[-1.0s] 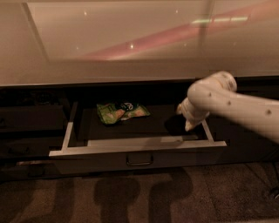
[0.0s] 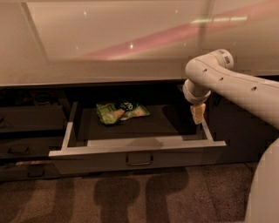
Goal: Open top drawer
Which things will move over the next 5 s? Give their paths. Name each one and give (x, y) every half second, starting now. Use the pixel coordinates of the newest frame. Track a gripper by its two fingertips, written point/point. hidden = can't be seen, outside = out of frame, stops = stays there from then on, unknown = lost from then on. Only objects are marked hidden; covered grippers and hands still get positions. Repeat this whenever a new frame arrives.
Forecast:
gray drawer: (138, 128) (138, 131) (138, 134) (138, 140) (139, 149) (139, 158) (139, 160) (139, 161) (139, 162) (140, 167) (140, 170)
green chip bag: (120, 111) (120, 114) (121, 117) (121, 122) (122, 133) (121, 142) (121, 143) (122, 145) (122, 145) (122, 156) (122, 161)
robot gripper: (180, 89)/(197, 123) (177, 96)/(195, 134) (173, 104)/(193, 145) (172, 114)/(193, 158) (174, 131)/(200, 176) (179, 139)/(204, 187) (181, 141)/(206, 190) (183, 144)/(208, 193) (183, 152)/(209, 199) (184, 158)/(213, 209) (184, 163)/(215, 215)

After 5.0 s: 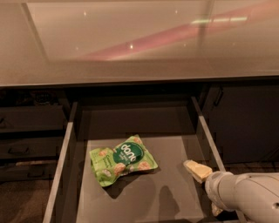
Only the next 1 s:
robot gripper: (184, 163)/(215, 215) (186, 155)/(215, 207) (190, 139)/(217, 194)

